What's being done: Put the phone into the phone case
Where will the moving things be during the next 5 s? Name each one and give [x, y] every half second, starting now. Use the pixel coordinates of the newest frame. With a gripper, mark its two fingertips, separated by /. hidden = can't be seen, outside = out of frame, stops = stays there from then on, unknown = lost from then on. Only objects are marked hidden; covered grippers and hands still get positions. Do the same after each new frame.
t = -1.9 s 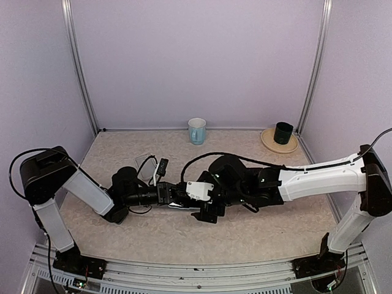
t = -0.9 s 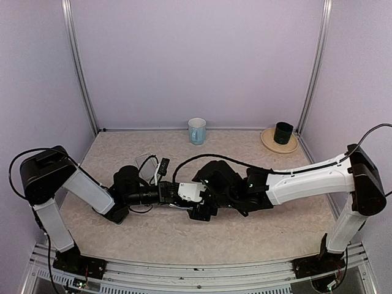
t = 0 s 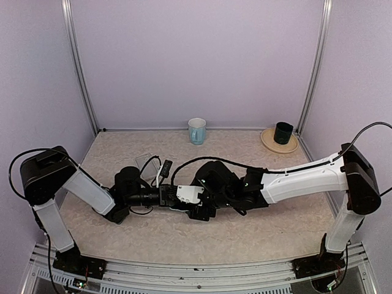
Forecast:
phone in light blue case: [194, 203] [198, 202] [202, 202] [205, 201] [207, 189] [207, 180] [206, 179] [205, 180] [207, 182] stops
robot's left gripper: [190, 195]/[191, 195] [190, 196]/[191, 195] [186, 189]/[189, 188] [171, 176]/[174, 175] [166, 176]/[172, 173] [163, 176]/[171, 173] [161, 176]/[169, 173] [160, 179]/[168, 176] stops
robot's right gripper: [188, 211]/[192, 188] [188, 211]/[191, 189] [193, 208]/[198, 186] [201, 208]/[207, 188] [203, 199]/[212, 180] [197, 183]/[212, 170] [197, 177]/[215, 171] [196, 172]/[214, 171] [199, 176]/[218, 177] stops

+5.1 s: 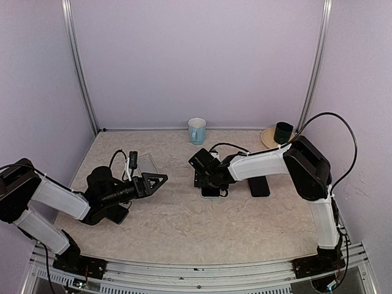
black phone: [111, 209] [111, 209] [111, 209] [111, 209] [111, 209] [111, 209] [111, 209] [111, 210] [115, 212] [123, 215] [127, 218]
robot's left gripper: [159, 180]/[166, 177] [158, 179]/[166, 176] [157, 179]/[165, 176] [144, 175]/[155, 168] [118, 175]/[132, 163] [99, 193]/[113, 176] [90, 200]/[104, 182] [92, 202]/[107, 185] [98, 201]/[113, 184] [111, 203]/[126, 186] [108, 206]/[122, 189]
robot's right gripper: [201, 178]/[220, 180] [201, 179]/[221, 181] [199, 178]/[222, 179] [196, 168]/[219, 165] [166, 185]/[184, 169] [160, 192]/[177, 173] [161, 193]/[178, 174] [163, 193]/[179, 174] [164, 191]/[181, 173] [161, 199]/[175, 178] [137, 224]/[148, 199]

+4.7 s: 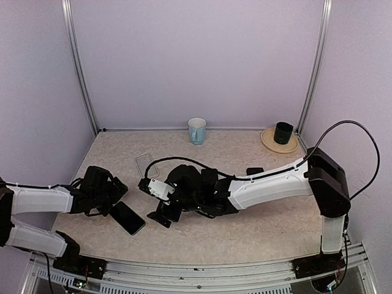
black phone: [127, 218] [127, 218] [127, 218] [127, 218] [128, 218] [129, 218] [130, 219] [130, 219] [130, 219] [138, 220] [148, 221]
robot's left gripper: [112, 204]/[126, 187] [108, 207]/[121, 189] [107, 205]/[121, 187] [109, 203]/[123, 185] [117, 203]/[132, 187] [119, 205]/[134, 189] [120, 207]/[134, 191] [121, 208]/[136, 191] [121, 208]/[136, 191] [123, 208]/[137, 192] [128, 208]/[142, 191]
robot's right gripper: [149, 216]/[159, 191] [132, 228]/[143, 203] [130, 238]/[140, 215] [133, 237]/[145, 216] [139, 234]/[152, 214] [139, 236]/[151, 215] [131, 237]/[143, 215] [133, 237]/[146, 215] [132, 237]/[145, 215] [141, 235]/[153, 216] [150, 232]/[158, 216]

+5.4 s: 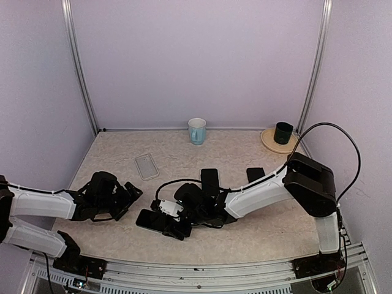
black phone: [157, 222] [173, 218] [174, 215] [174, 211] [174, 208] [174, 207] [175, 206] [173, 199] [169, 187] [171, 179] [177, 177]
robot's left gripper: [127, 208]/[141, 192] [134, 206]/[149, 191] [140, 206]/[154, 192] [151, 205]/[163, 194] [160, 202]/[168, 194] [164, 199]/[167, 195] [167, 196]/[168, 195] [164, 197]/[165, 196] [160, 184]/[161, 183] [160, 169]/[160, 168] [169, 166]/[169, 165]
robot's right gripper: [165, 232]/[171, 216] [180, 229]/[185, 212] [181, 225]/[187, 207] [182, 223]/[187, 205] [181, 219]/[187, 201] [180, 219]/[186, 200] [180, 219]/[186, 200] [179, 208]/[189, 182] [189, 191]/[198, 174] [193, 181]/[196, 173] [192, 182]/[192, 179]

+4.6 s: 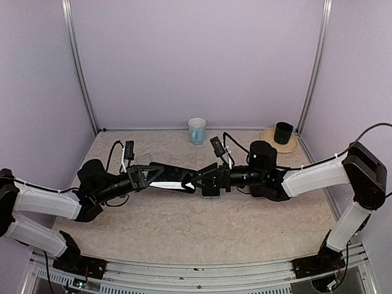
black phone: [173, 178] [179, 176] [183, 176] [185, 177] [186, 178] [190, 178] [194, 176] [206, 167] [208, 170] [209, 174] [209, 174]
robot's left gripper: [163, 169]/[163, 169] [170, 166]/[171, 165] [174, 168]/[174, 167] [175, 170]/[175, 169] [176, 170]/[176, 169] [173, 169]/[173, 164] [154, 157]/[163, 150] [143, 161]/[162, 159] [151, 168]/[167, 172] [148, 175]/[161, 179] [146, 175]/[158, 178]
robot's right gripper: [192, 181]/[195, 175] [191, 182]/[191, 179] [191, 180]/[190, 179] [190, 183]/[189, 182] [189, 184]/[189, 184] [190, 187]/[190, 187] [198, 181]/[198, 180] [210, 171]/[210, 171] [212, 177]/[212, 177] stops

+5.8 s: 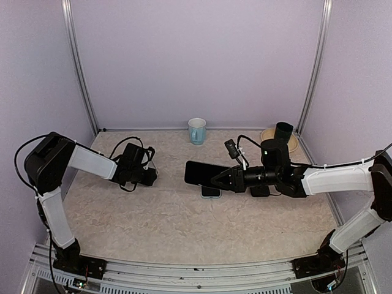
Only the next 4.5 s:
black phone: [209, 175] [210, 176] [210, 176] [211, 174] [220, 162] [232, 157] [234, 158] [228, 163] [215, 171] [208, 173]
clear phone case: [146, 167] [146, 168] [146, 171] hidden [166, 193] [170, 196] stops
robot's left gripper: [148, 175]/[156, 177] [151, 176]/[155, 177] [156, 178]/[157, 178] [166, 182]/[167, 182] [181, 193]/[181, 193] [189, 198]/[190, 198] [188, 193]/[195, 192] [160, 173]/[175, 167] [144, 178]/[163, 170] [140, 179]/[157, 170]
robot's right gripper: [212, 180]/[213, 179] [213, 180]/[213, 180] [213, 180]/[213, 180] [214, 178]/[214, 177] [222, 166]/[223, 166] [234, 161]/[234, 160] [235, 160]/[236, 159] [227, 171]/[228, 171] [215, 176]/[215, 177] [204, 177]/[204, 178]

